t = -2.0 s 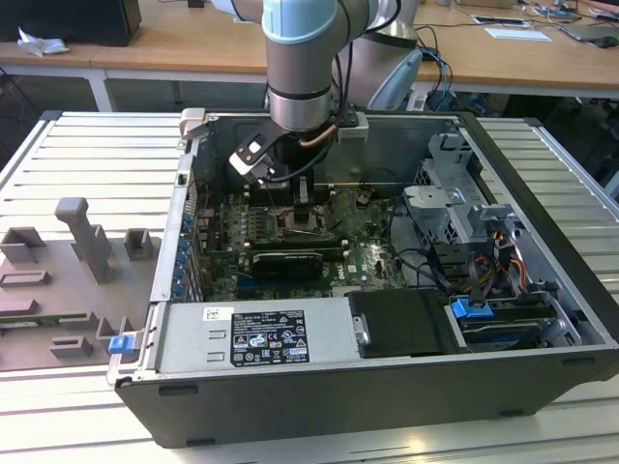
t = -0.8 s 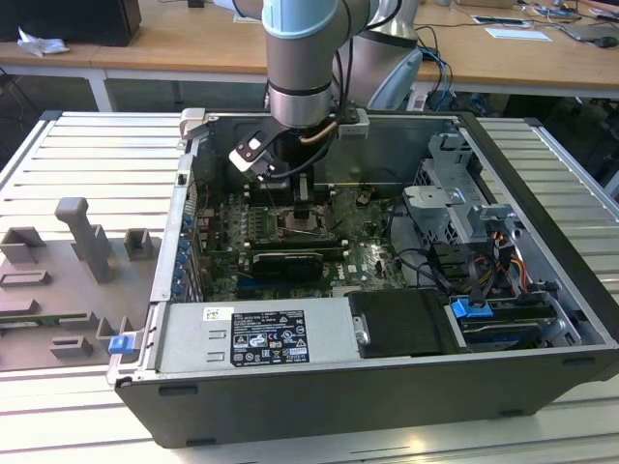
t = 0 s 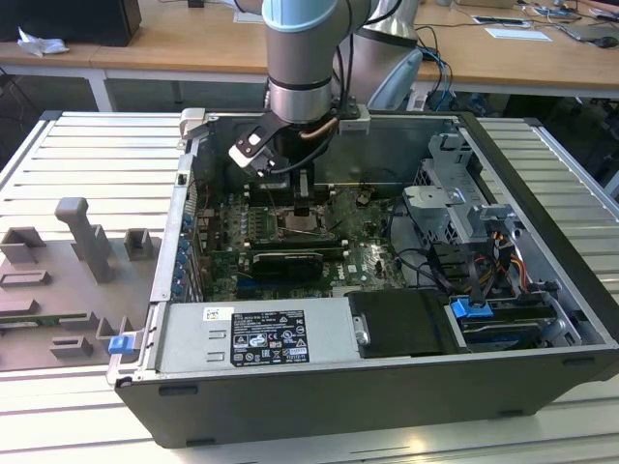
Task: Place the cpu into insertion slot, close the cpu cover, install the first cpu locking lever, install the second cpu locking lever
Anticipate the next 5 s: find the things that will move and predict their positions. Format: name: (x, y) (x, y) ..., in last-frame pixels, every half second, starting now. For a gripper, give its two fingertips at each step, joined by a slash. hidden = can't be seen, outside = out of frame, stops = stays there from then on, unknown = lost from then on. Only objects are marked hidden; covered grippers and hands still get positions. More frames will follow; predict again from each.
metal cpu socket cover: (339, 209) (339, 209) (339, 209) (339, 209) (339, 209) (339, 209) (339, 209) (339, 209) (338, 208) (334, 206) (326, 205)
gripper: (302, 217)/(302, 216) (303, 205)/(303, 205) (304, 193)/(304, 192) (316, 192)/(316, 192) (325, 193)/(325, 192) (345, 194)/(345, 194) (359, 196)/(359, 196) (363, 197)/(363, 197) (358, 200)/(358, 200) (352, 200)/(352, 200) (338, 201)/(338, 201)

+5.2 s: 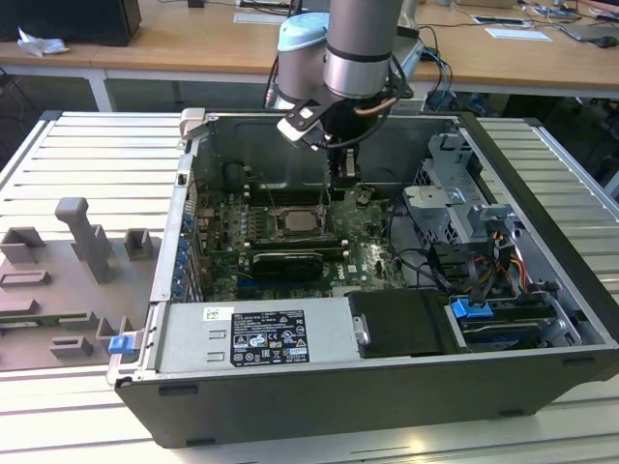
metal cpu socket cover: (323, 204) (313, 212) (304, 220) stops
gripper: (335, 201)/(335, 201) (323, 202)/(322, 202) (315, 205)/(315, 205) (312, 208)/(312, 208) (310, 209)/(310, 209) (309, 209)/(308, 209) (308, 209)/(308, 209) (307, 209)/(307, 209) (305, 209)/(305, 209) (305, 207)/(305, 206) (306, 194)/(306, 193)

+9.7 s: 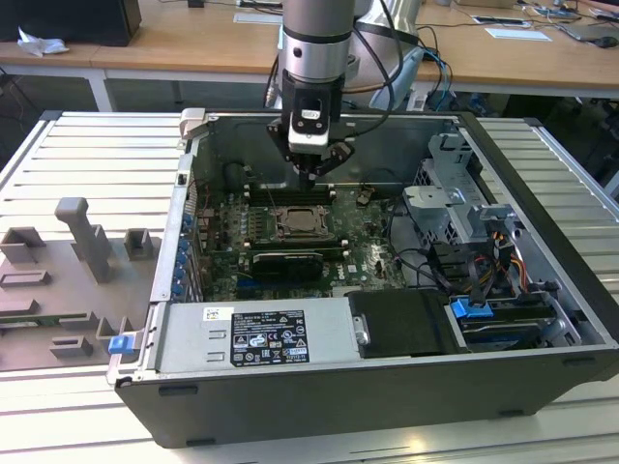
gripper: (306, 192)/(306, 192) (306, 192)/(306, 192) (306, 192)/(306, 192) (306, 192)/(305, 192) (306, 192)/(305, 191) (306, 191)/(305, 191) (302, 192)/(302, 192) (298, 191)/(297, 191) (291, 192)/(291, 192) (272, 192)/(272, 192) (259, 193)/(259, 193)

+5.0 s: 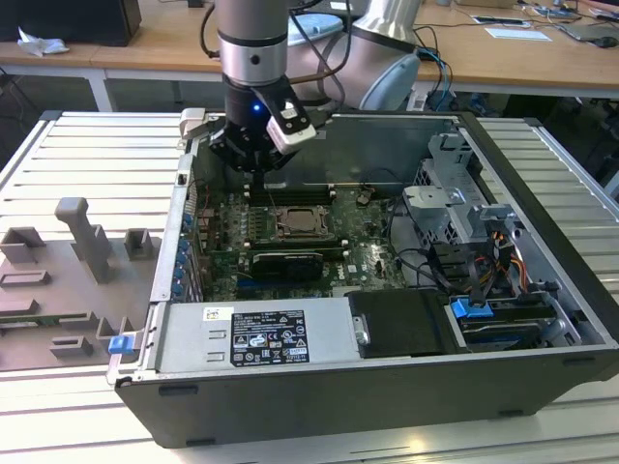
thin metal cpu locking lever: (269, 192) (269, 192) (269, 192) (269, 192) (272, 191) (274, 191) (296, 198) stops
gripper: (259, 193)/(259, 193) (256, 191)/(255, 191) (254, 187)/(254, 188) (255, 187)/(254, 187) (258, 186)/(257, 186) (265, 186)/(264, 186) (284, 186)/(283, 186) (290, 185)/(290, 185) (291, 185)/(291, 185) (295, 191)/(294, 191) (298, 193)/(297, 193)

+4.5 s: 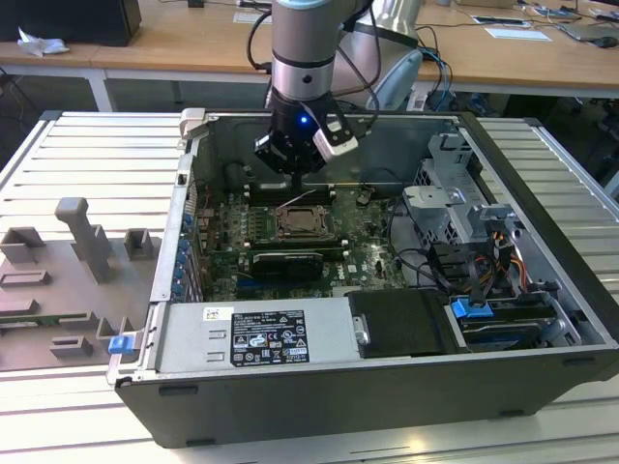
gripper: (295, 191)/(294, 191) (298, 193)/(297, 193) (299, 194)/(299, 194) (301, 195)/(300, 195) (303, 196)/(302, 196) (305, 198)/(304, 198) (306, 200)/(306, 200) (306, 203)/(306, 203) stops

